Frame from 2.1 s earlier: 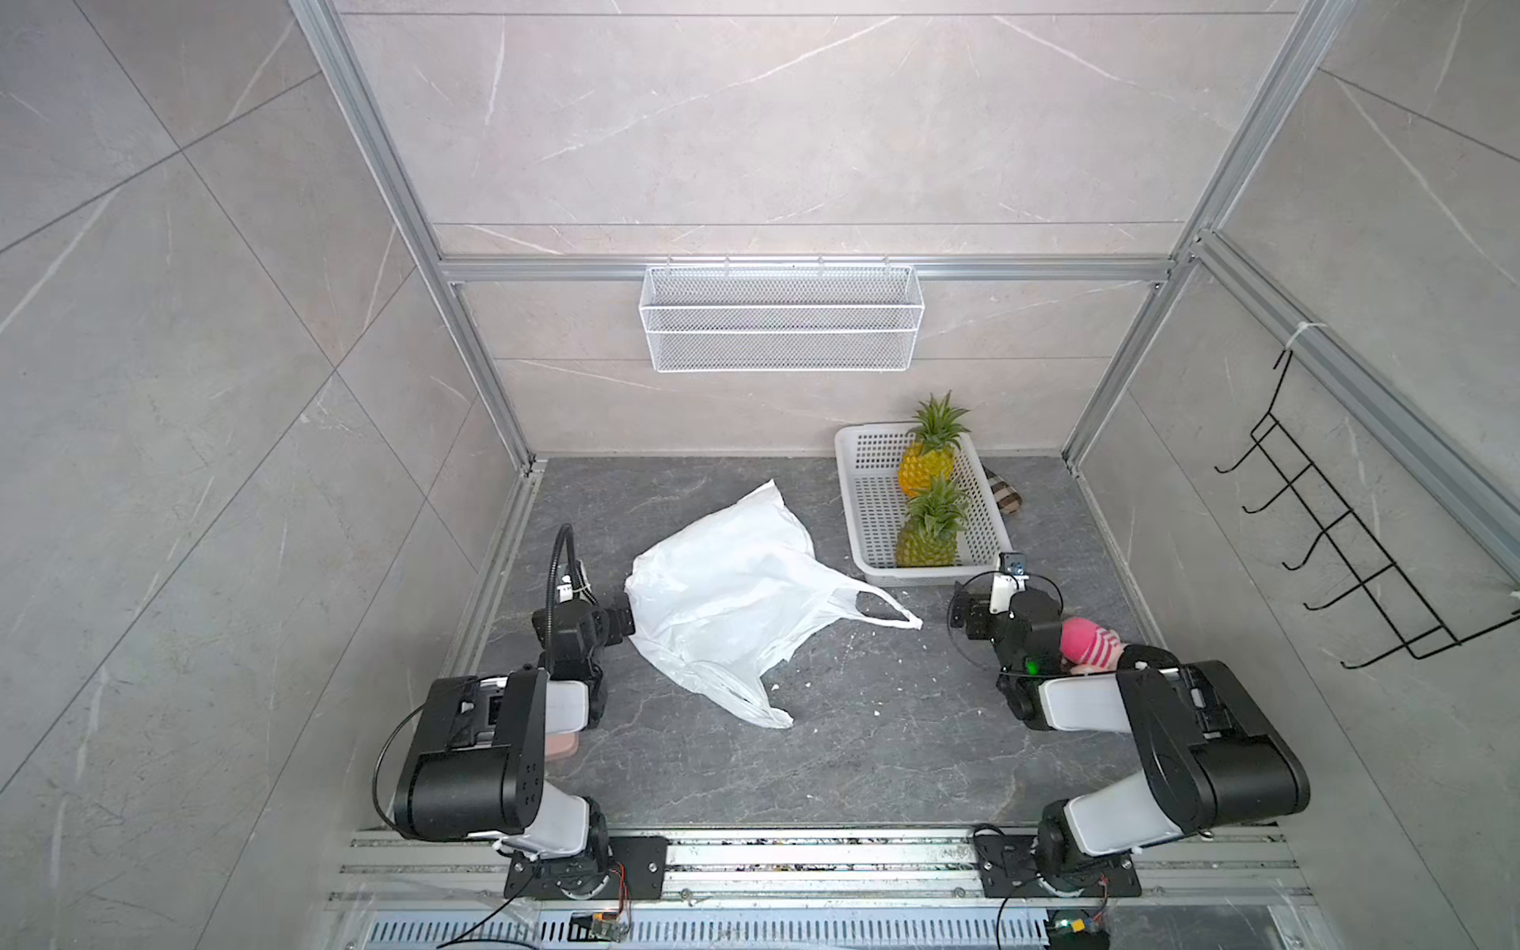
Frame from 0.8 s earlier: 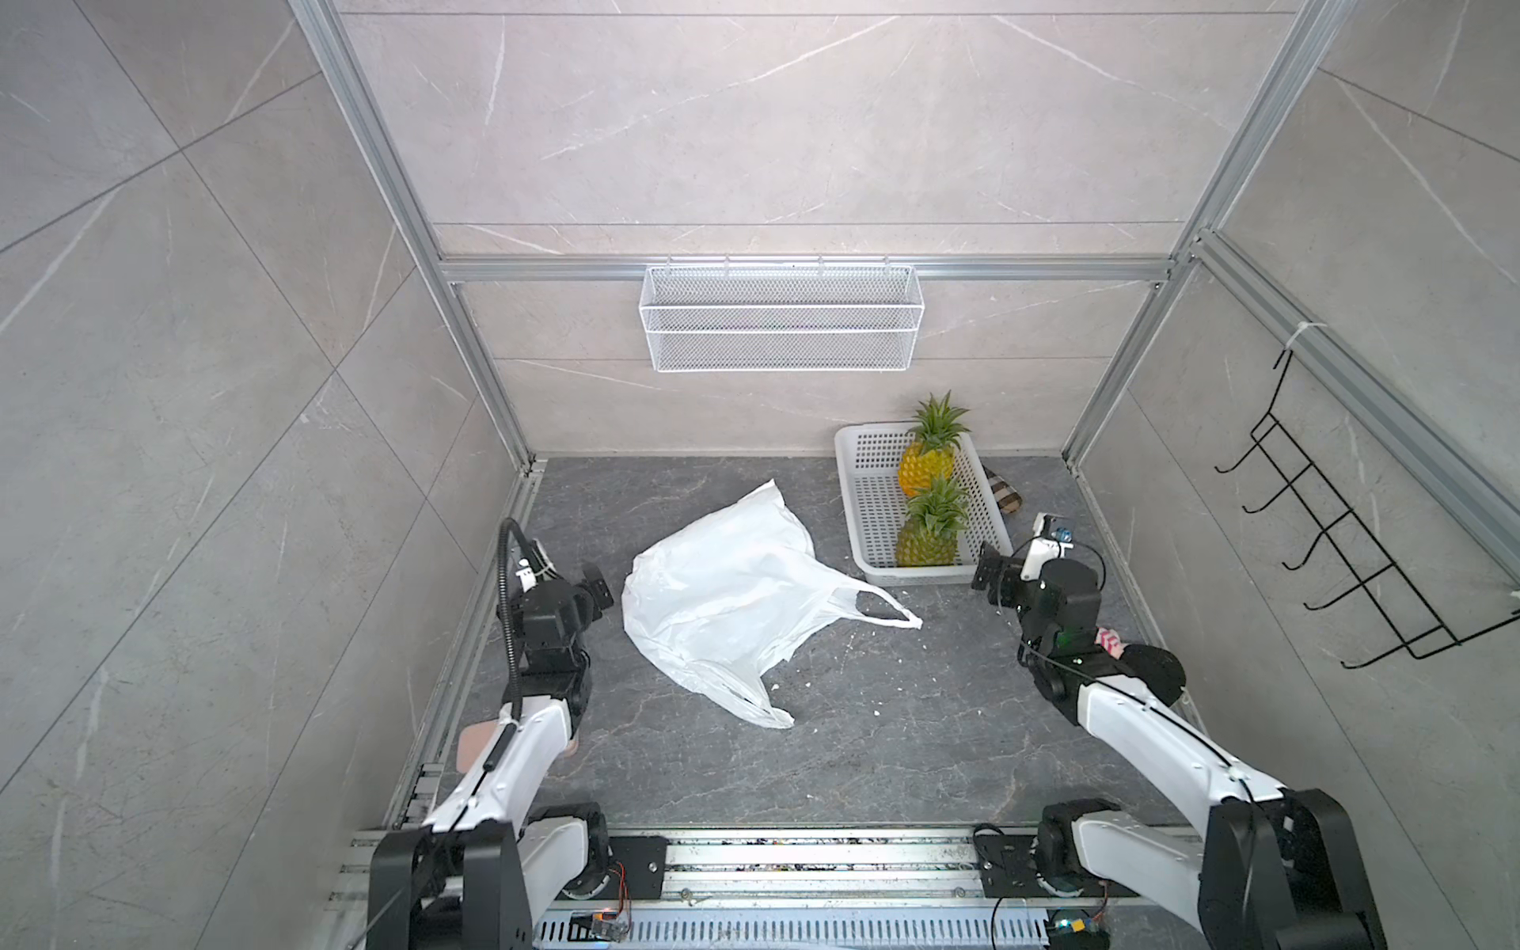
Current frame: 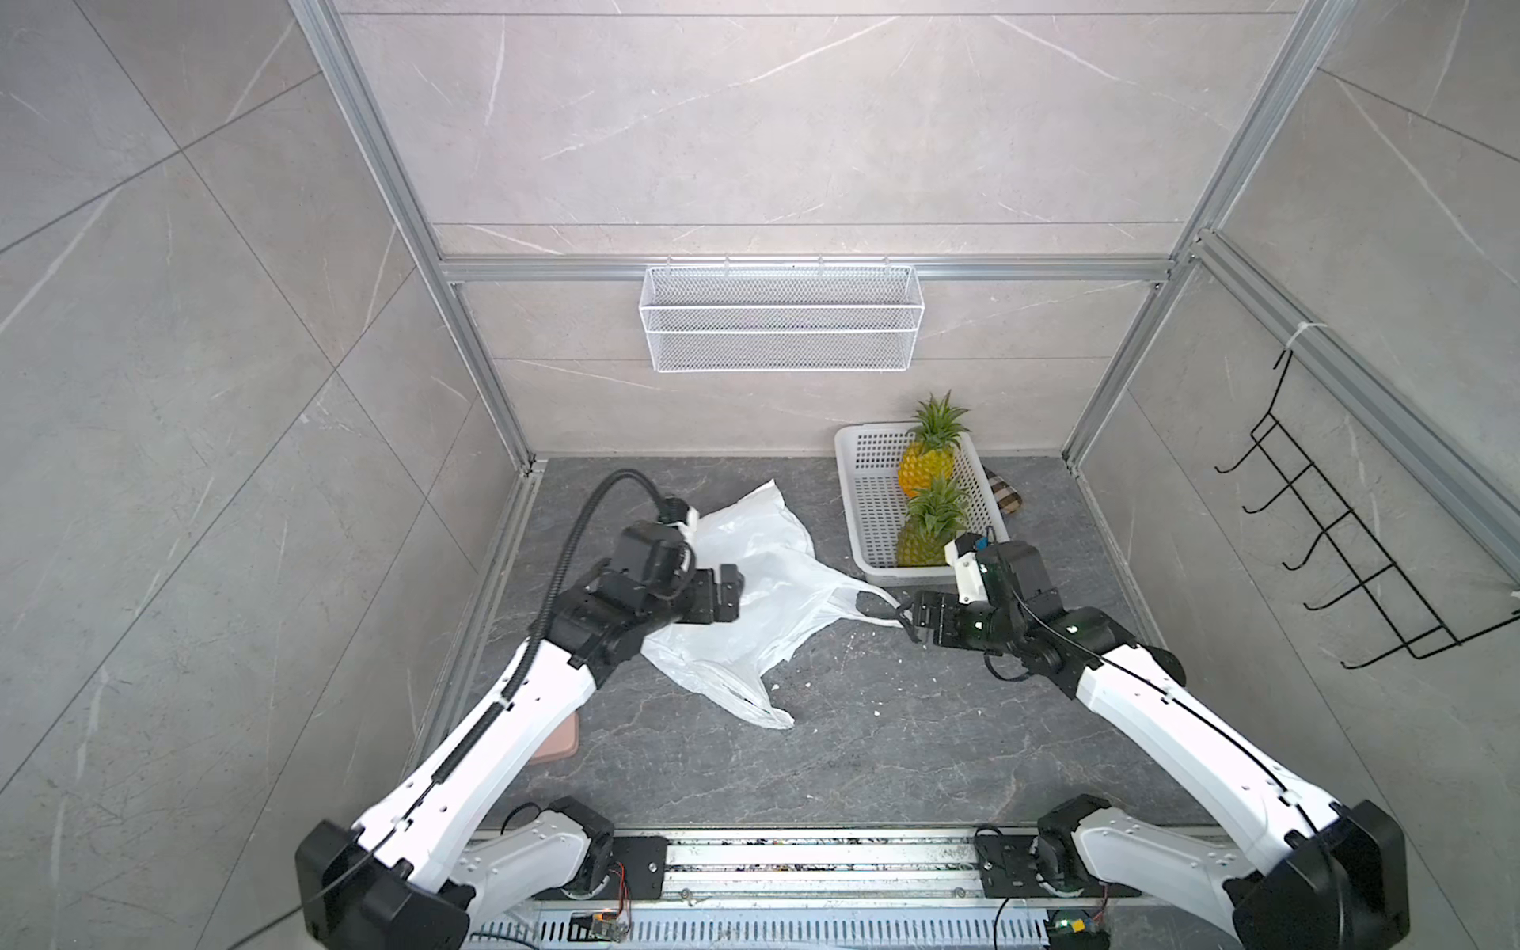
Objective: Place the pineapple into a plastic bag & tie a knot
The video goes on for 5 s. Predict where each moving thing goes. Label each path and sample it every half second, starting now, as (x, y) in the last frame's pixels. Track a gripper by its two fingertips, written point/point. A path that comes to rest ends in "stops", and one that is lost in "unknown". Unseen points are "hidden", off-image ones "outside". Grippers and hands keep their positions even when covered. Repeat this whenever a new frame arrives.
robot's left gripper: (676, 583)/(735, 582) (751, 664)/(806, 694) (738, 626)/(779, 650) (758, 623)/(782, 639) (752, 612)/(763, 621) (759, 610)/(759, 610) (740, 564)/(740, 564) (714, 545)/(714, 545) (703, 539)/(703, 539) (714, 548)/(714, 548) (718, 548)/(718, 548)
robot's right gripper: (898, 613)/(946, 618) (892, 618)/(940, 628) (885, 615)/(925, 624) (889, 629)/(906, 631) (904, 629)/(905, 629) (899, 626)/(904, 627) (874, 586)/(906, 586) (888, 540)/(931, 545) (917, 501)/(970, 513) (920, 497)/(946, 502) (938, 473)/(946, 473)

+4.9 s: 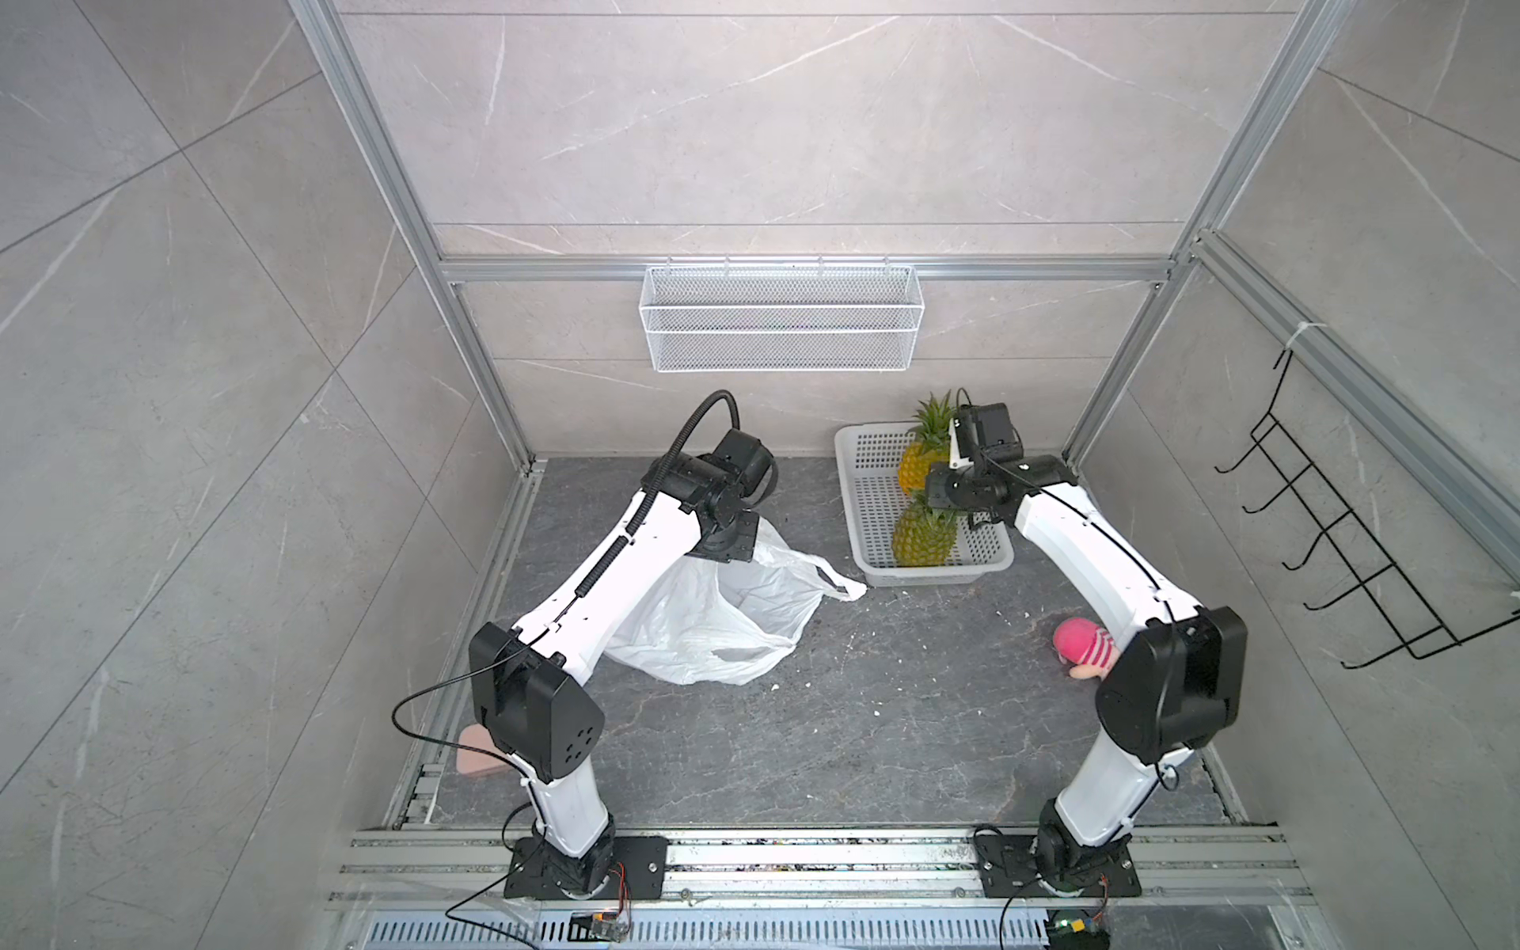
white plastic bag: (720, 601) (720, 600) (726, 597) (745, 604) (732, 608) (720, 630) stops
greenish-yellow pineapple: (929, 525) (865, 511) (823, 594) (803, 581) (785, 585) (768, 591) (763, 585) stops
robot's left gripper: (717, 549)/(717, 549) (723, 546)/(723, 546) (739, 540)/(739, 540) (759, 537)/(759, 537) (773, 539)/(773, 539) (744, 582)/(744, 582) (720, 591)/(720, 591) stops
robot's right gripper: (939, 486)/(946, 487) (899, 467)/(905, 466) (841, 553)/(848, 551) (832, 517)/(839, 515) (802, 549)/(809, 546) (774, 558)/(781, 555) (746, 551)/(780, 537) (865, 463)/(913, 466) (907, 408)/(961, 420) (914, 408)/(955, 417) (938, 416)/(943, 417)

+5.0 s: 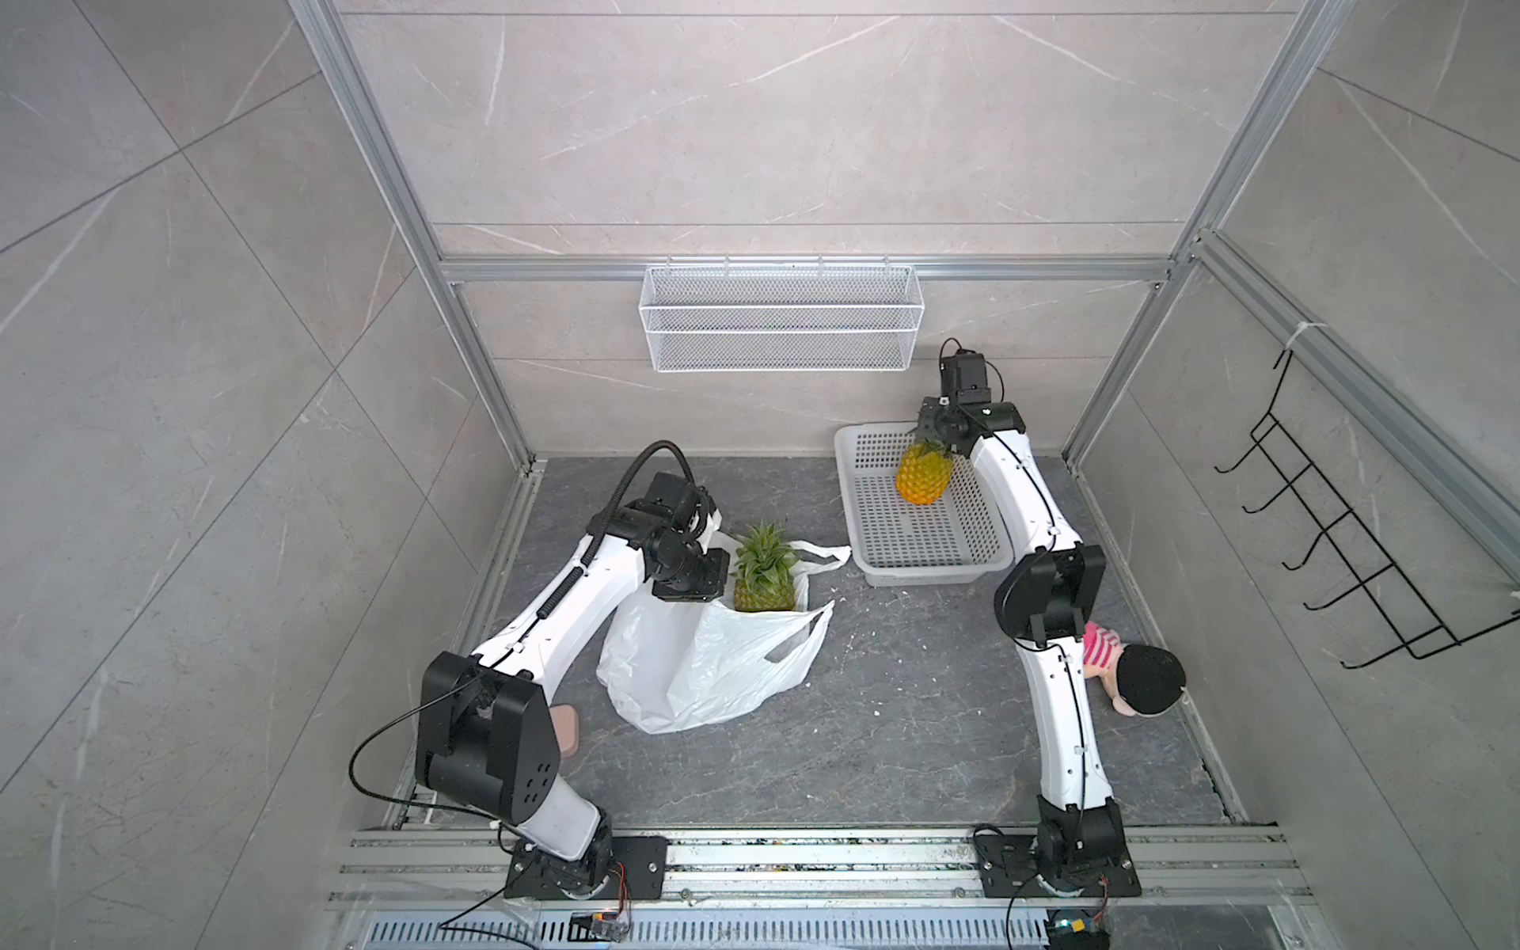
white plastic bag: (710, 636) (710, 636) (713, 632) (711, 631) (703, 624) (691, 608) (689, 594) stops
golden-yellow pineapple: (926, 458) (962, 489) (979, 534) (973, 565) (919, 583) (810, 615) (740, 611) (693, 620) stops
robot's left gripper: (719, 593)/(719, 593) (677, 585)/(719, 586) (797, 589)/(844, 615) (834, 606)/(852, 617) (805, 641)/(805, 641) (755, 651)/(755, 651) (705, 645)/(705, 645) (667, 652)/(667, 652) (652, 655)/(652, 655) stops
robot's right gripper: (938, 417)/(943, 417) (984, 438)/(991, 439) (1008, 482)/(1015, 484) (1010, 510)/(1018, 512) (957, 525)/(962, 526) (829, 561)/(834, 559) (728, 566)/(734, 562) (691, 586)/(696, 580) (680, 607)/(685, 601) (669, 605)/(696, 573) (791, 554)/(836, 539)

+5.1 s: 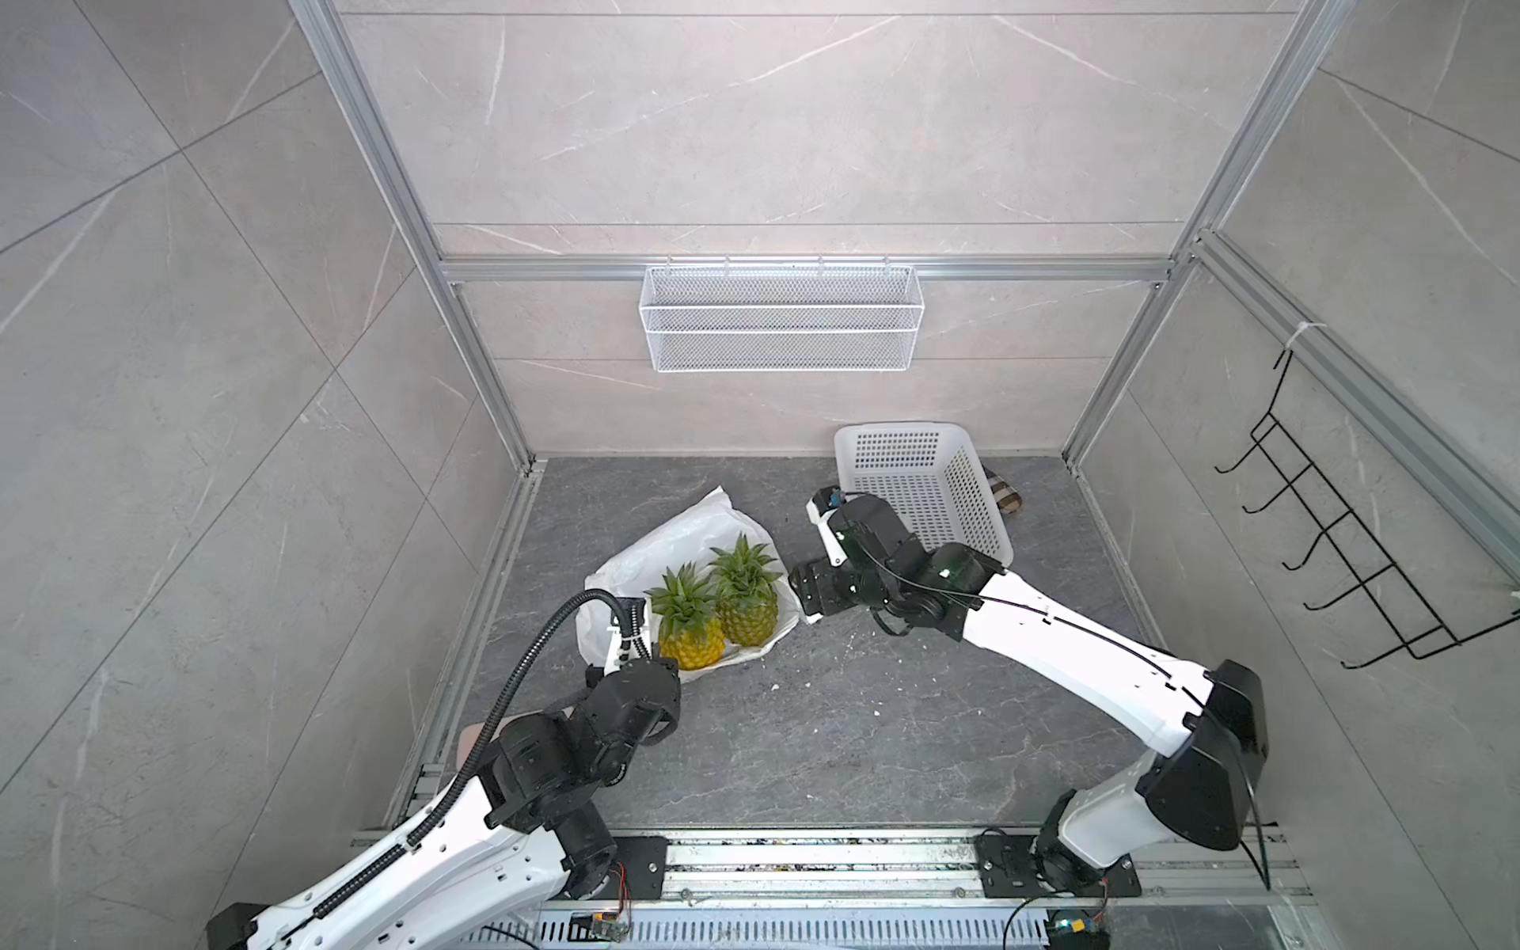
white plastic bag: (689, 591) (689, 591) (694, 613) (714, 641) (749, 591) (777, 579) (777, 577) (765, 622) (765, 620) (765, 615) (765, 587)
greenish-yellow pineapple: (746, 594) (746, 594) (745, 605) (745, 619) (765, 584) (803, 558) (796, 565) hidden hidden hidden hidden
golden-yellow pineapple: (689, 620) (689, 620) (692, 633) (701, 650) (721, 608) (753, 565) (751, 570) hidden hidden hidden hidden
robot's left gripper: (654, 649)/(654, 649) (655, 648)/(655, 648) (652, 642)/(652, 642) (637, 575)/(637, 575) (619, 455)/(619, 455) (657, 480)/(657, 480) (699, 482)/(699, 482) (730, 477)/(730, 477) (731, 473)/(731, 473) (650, 471)/(702, 477) (661, 536)/(717, 549)
robot's right gripper: (791, 580)/(835, 564) (798, 616)/(824, 606) (808, 594)/(809, 594) (814, 535)/(815, 535) (849, 426)/(850, 426) (868, 474)/(869, 473) (867, 450)/(918, 432) (751, 517)/(778, 483) (707, 518)/(727, 493) (693, 490)/(693, 489) (674, 457)/(675, 456)

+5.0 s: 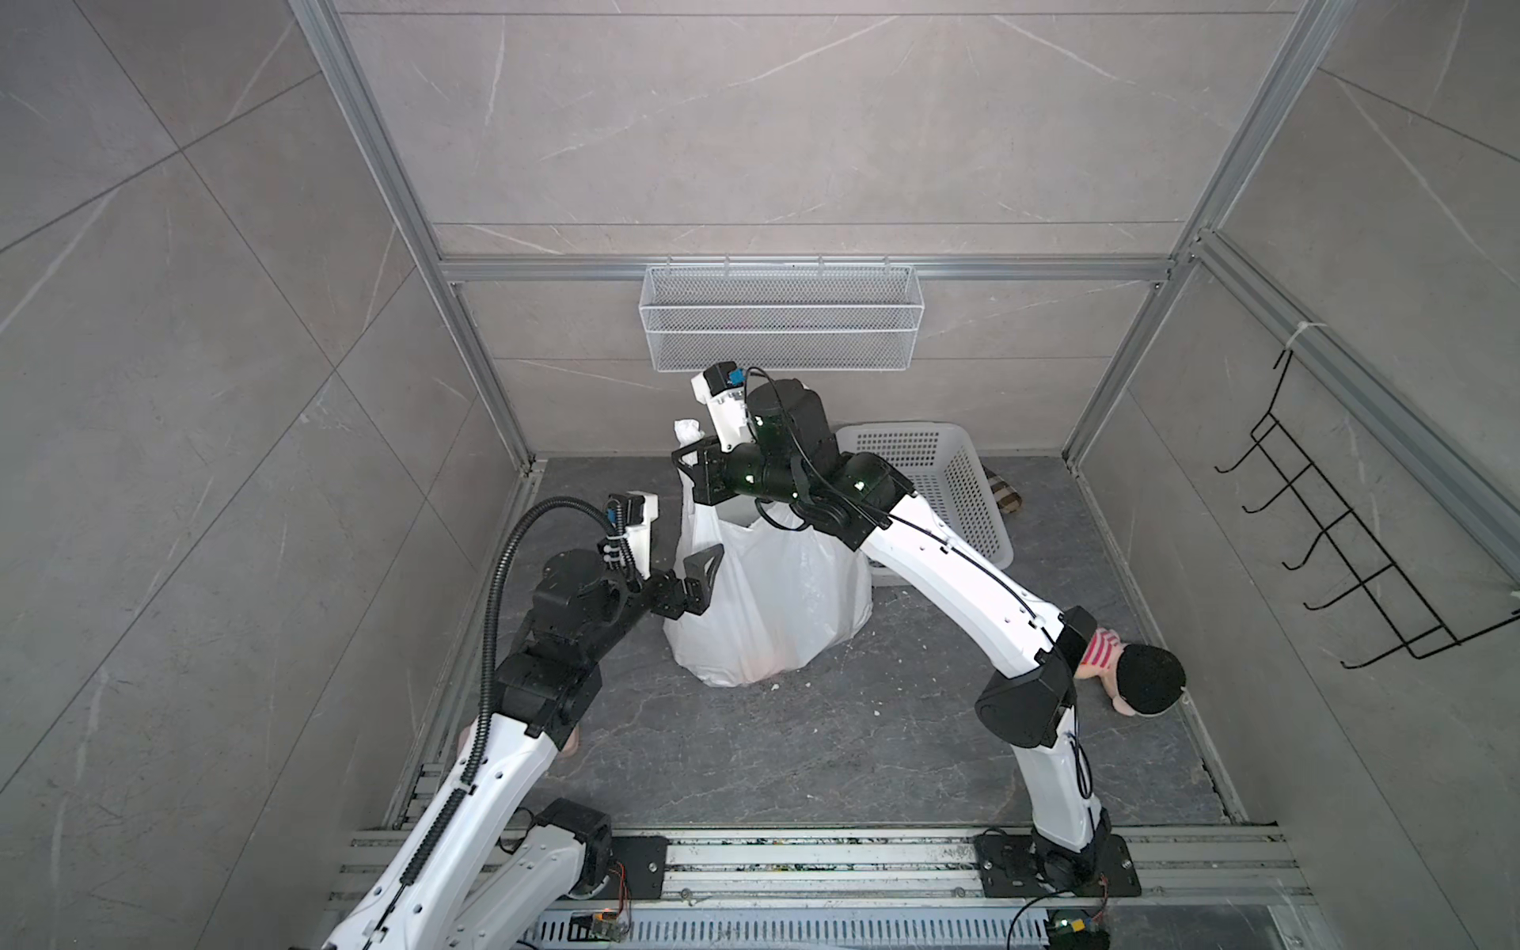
white plastic bag: (765, 587) (766, 581) (767, 577) (767, 575) (767, 575) (776, 563) (791, 539) (796, 625) (793, 632) stops
greenish-yellow pineapple: hidden hidden hidden hidden hidden hidden (810, 527) (815, 603) (812, 610) stops
golden-yellow pineapple: hidden hidden hidden hidden hidden hidden (762, 534) (772, 615) (772, 625) stops
robot's left gripper: (661, 536)/(717, 549) (684, 490)/(724, 504) (720, 489)/(720, 489) (725, 491)/(725, 491) (725, 491)/(725, 491) (724, 492)/(724, 492) (726, 467)/(726, 467) (768, 531)/(768, 531) (776, 536)/(776, 536) (773, 528)/(780, 537) (773, 523)/(784, 539)
robot's right gripper: (674, 457)/(675, 456) (682, 460)/(682, 460) (687, 452)/(721, 447) (812, 420)/(872, 406) (793, 445)/(833, 431) (828, 442)/(829, 442) (867, 445)/(867, 444) (820, 521)/(821, 520) (783, 537)/(783, 536) stops

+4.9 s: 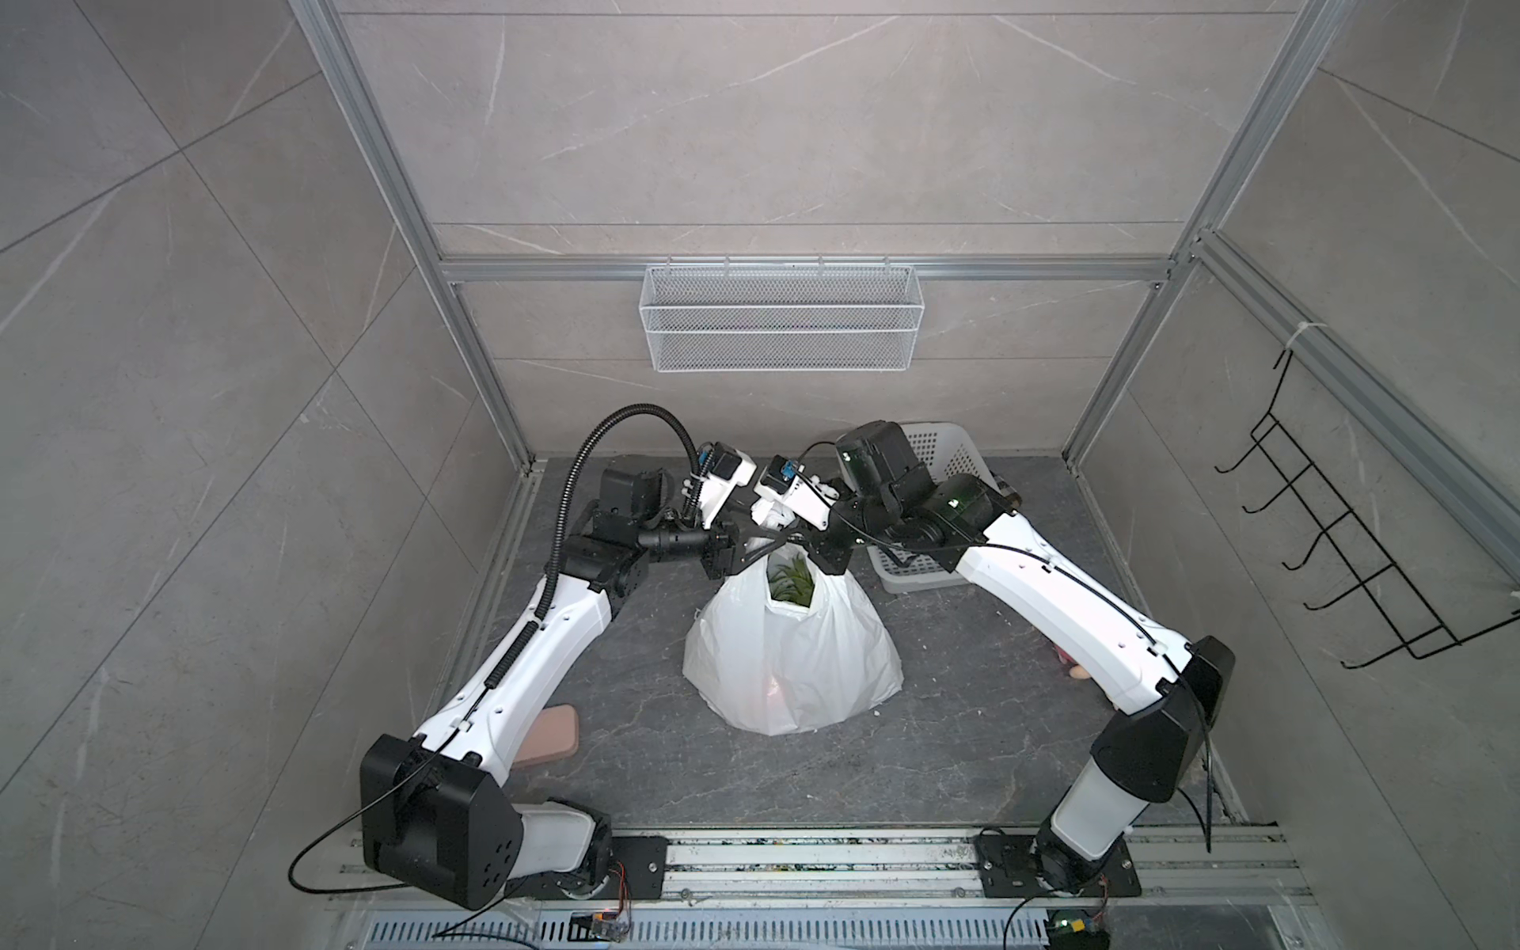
white plastic bag: (793, 639) (793, 644) (793, 646) (793, 646) (793, 646) (793, 644) (796, 636) (798, 623) (800, 618) stops
robot's left gripper: (772, 525)/(784, 540) (775, 515)/(784, 528) (772, 509)/(786, 526) (775, 512)/(790, 529) (764, 498)/(789, 521) (750, 511)/(780, 535) (759, 516)/(765, 520) (779, 525)/(779, 525) (785, 527)/(785, 527) (768, 509)/(782, 524) (790, 500)/(795, 507)
robot's right gripper: (782, 536)/(782, 535) (779, 540)/(780, 539) (776, 545)/(776, 544) (780, 547)/(781, 546) (780, 548)/(781, 547) (798, 537)/(799, 536) (819, 519)/(831, 510) (822, 438)/(857, 414) (745, 486)/(768, 474) (751, 473)/(752, 472) (770, 455)/(770, 455)

